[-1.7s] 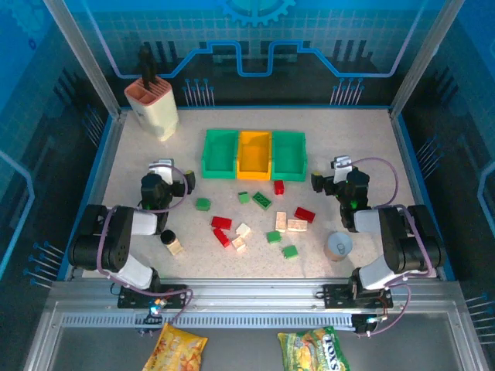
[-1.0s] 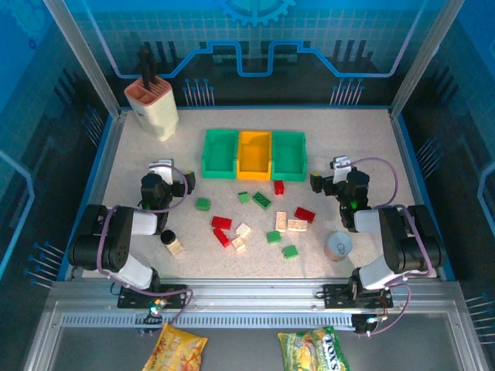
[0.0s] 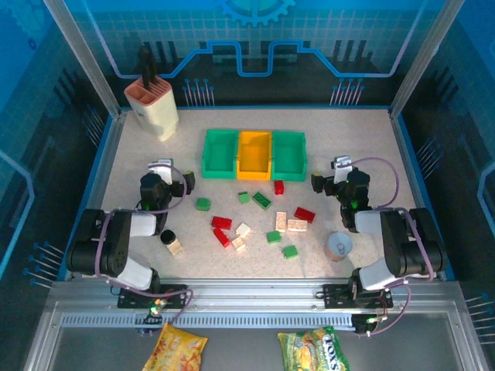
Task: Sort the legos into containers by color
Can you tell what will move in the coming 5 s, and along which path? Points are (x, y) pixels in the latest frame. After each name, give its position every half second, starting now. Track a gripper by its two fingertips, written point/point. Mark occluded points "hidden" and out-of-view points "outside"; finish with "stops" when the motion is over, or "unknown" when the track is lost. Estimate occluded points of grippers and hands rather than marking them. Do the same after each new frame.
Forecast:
long red lego brick: (305, 215) (305, 215) (305, 215) (305, 215) (305, 215) (305, 215) (305, 215) (304, 216) (300, 202) (295, 185) (287, 163)
robot's left gripper: (163, 171)/(188, 172) (160, 163)/(186, 163) (158, 168)/(184, 162) (160, 176)/(187, 171) (159, 175)/(186, 172) stops
robot's right gripper: (317, 173)/(342, 168) (318, 170)/(344, 165) (314, 179)/(340, 177) (300, 189)/(323, 187) (288, 207)/(307, 206) (291, 208)/(313, 209) (296, 207)/(320, 216) (296, 213)/(317, 222) (300, 214)/(316, 221) (292, 186)/(310, 191) (285, 163)/(302, 165)

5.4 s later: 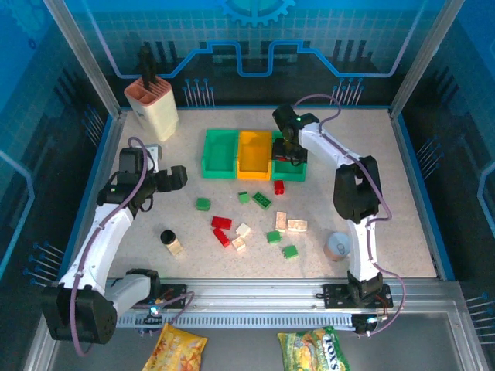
long red lego brick: (285, 158) (285, 168) stops
robot's left gripper: (153, 176)/(181, 173) (152, 176)/(180, 173) (151, 178)/(179, 174) (175, 191)/(199, 186) (189, 202)/(209, 202) (193, 206)/(212, 206) (197, 206)/(212, 206) (198, 206)/(210, 206) (206, 195)/(218, 196) (235, 165)/(246, 165) (249, 157)/(260, 157)
robot's right gripper: (279, 159)/(296, 160) (279, 159)/(297, 161) (280, 160)/(298, 162) (283, 170)/(302, 172) (289, 181)/(309, 183) (292, 181)/(312, 184) (292, 182)/(312, 185) (293, 183)/(313, 185) (296, 181)/(316, 183) (307, 185)/(328, 188) (317, 189)/(339, 192)

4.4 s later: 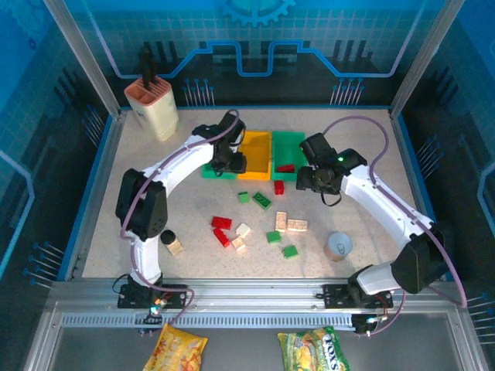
robot's left gripper: (229, 170)/(240, 171) (248, 156)/(259, 156) (250, 159)/(261, 158) (249, 161)/(262, 161) (249, 158)/(263, 158) (235, 168)/(250, 168) (217, 198)/(232, 200) (214, 210)/(229, 212) (230, 202)/(245, 202) (239, 194)/(254, 193) (238, 195)/(250, 195)
robot's right gripper: (304, 183)/(325, 186) (316, 188)/(337, 192) (319, 192)/(341, 195) (320, 193)/(342, 197) (319, 192)/(341, 196) (311, 192)/(332, 195) (305, 194)/(326, 197) (298, 197)/(318, 198) (298, 199)/(318, 200) stops

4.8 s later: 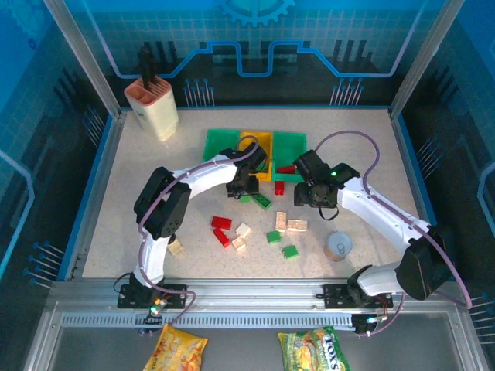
small green lego brick: (244, 197) (248, 186) (251, 176) (254, 167) hidden hidden hidden hidden hidden (251, 158) (251, 158)
robot's left gripper: (238, 194)/(252, 194) (239, 196)/(248, 195) (241, 189)/(250, 189) (249, 159)/(258, 160) (246, 152)/(255, 153) (246, 153)/(257, 154) (245, 162)/(257, 163) (237, 194)/(249, 196) (243, 222)/(256, 228) (239, 226)/(252, 233) (239, 228)/(249, 234)
robot's right gripper: (302, 199)/(322, 200) (302, 199)/(322, 200) (303, 198)/(324, 199) (309, 197)/(329, 199) (315, 201)/(336, 202) (316, 201)/(337, 203) (311, 204)/(332, 206) (303, 205)/(323, 207) stops

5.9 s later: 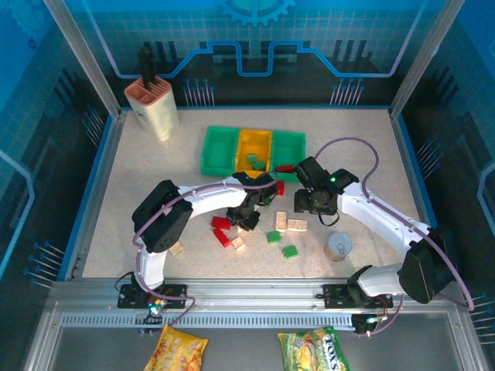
small cream lego brick: (241, 226) (233, 201) (225, 176) (219, 157) (218, 164) (218, 166) hidden hidden hidden (218, 166) (218, 166)
robot's left gripper: (240, 225)/(243, 227) (234, 187)/(239, 188) (225, 155)/(231, 155) (217, 156)/(222, 156) (217, 164)/(223, 163) (215, 167)/(222, 167) (219, 161)/(227, 161) (225, 190)/(234, 191) (213, 220)/(227, 221) (211, 236)/(229, 236) (217, 240)/(227, 240)

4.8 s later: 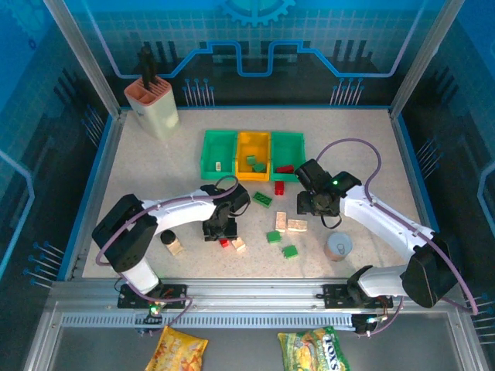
narrow red lego brick: (222, 237) (229, 226) (237, 215) (244, 203) (266, 181) (288, 158) hidden (291, 157) stops
robot's left gripper: (215, 239)/(229, 239) (218, 240)/(225, 240) (217, 233)/(224, 233) (243, 205)/(250, 205) (276, 177)/(283, 177) (289, 157)/(296, 157) (286, 153)/(295, 153) (287, 154)/(296, 154) (282, 159)/(290, 160) (259, 183)/(268, 184) (247, 194)/(257, 195)
robot's right gripper: (305, 207)/(324, 208) (304, 208)/(323, 208) (303, 209)/(322, 209) (308, 209)/(327, 210) (318, 212)/(338, 214) (324, 215)/(345, 218) (327, 217)/(348, 219) (326, 217)/(347, 219) (318, 215)/(338, 217) (301, 217)/(322, 219) (292, 224)/(315, 226)

